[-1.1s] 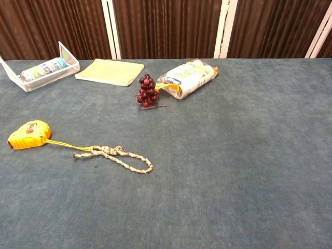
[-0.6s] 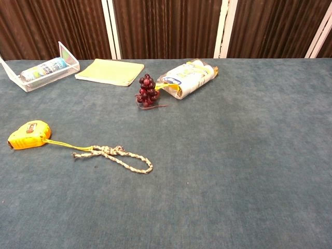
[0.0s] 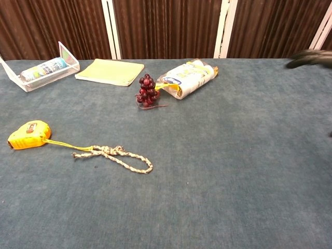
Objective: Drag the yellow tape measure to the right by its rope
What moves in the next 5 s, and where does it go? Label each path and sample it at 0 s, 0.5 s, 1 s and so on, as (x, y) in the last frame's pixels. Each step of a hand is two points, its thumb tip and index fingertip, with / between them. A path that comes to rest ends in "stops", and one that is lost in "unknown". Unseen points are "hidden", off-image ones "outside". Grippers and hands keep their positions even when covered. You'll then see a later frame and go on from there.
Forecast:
yellow tape measure: (30, 135) (30, 135) (30, 135) (30, 135) (30, 135) (30, 135) (30, 135) (39, 138) (68, 142) (136, 145) (225, 145)
braided rope loop: (115, 157) (115, 157) (115, 157) (115, 157) (115, 157) (115, 157) (115, 160) (128, 155) (164, 143) (235, 131) (292, 127)
five-fingered robot hand: (330, 135)/(286, 66) (211, 146)/(174, 105) (169, 166)/(141, 137) (161, 175)/(146, 160) (160, 177)/(148, 165) (155, 177)/(144, 167) (156, 177)/(155, 171) (166, 169)/(170, 166) (204, 149)/(209, 147) (240, 134)/(244, 132) outside

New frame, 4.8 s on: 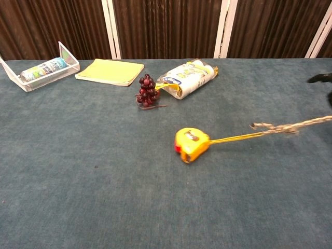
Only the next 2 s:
yellow tape measure: (192, 145) (274, 146) (289, 146) stops
braided rope loop: (292, 127) hidden hidden (329, 178) (329, 178)

